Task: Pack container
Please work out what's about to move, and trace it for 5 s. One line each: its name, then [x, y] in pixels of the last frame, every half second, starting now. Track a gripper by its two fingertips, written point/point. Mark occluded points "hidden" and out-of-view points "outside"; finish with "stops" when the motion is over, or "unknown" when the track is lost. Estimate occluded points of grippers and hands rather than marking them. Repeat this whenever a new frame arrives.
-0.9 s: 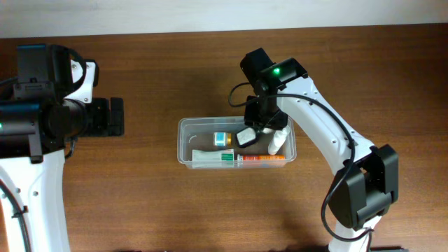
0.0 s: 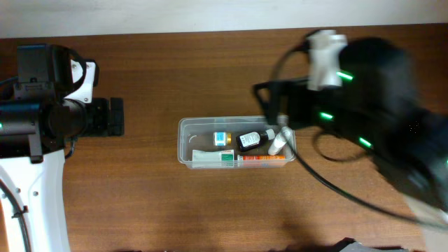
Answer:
robot's left gripper: [71, 117]/[119, 116] [71, 117]/[119, 116] [71, 117]/[119, 116] [71, 117]/[119, 116] [71, 117]/[119, 116] [71, 117]/[119, 116] [66, 121]/[116, 119] [82, 154]/[128, 153] [104, 183]/[145, 183] [109, 181]/[149, 182] [119, 181]/[156, 182]
robot's right gripper: [257, 88]/[301, 81] [359, 69]/[411, 79] [340, 150]/[380, 160] [323, 177]/[357, 184] [317, 182]/[350, 189] stops

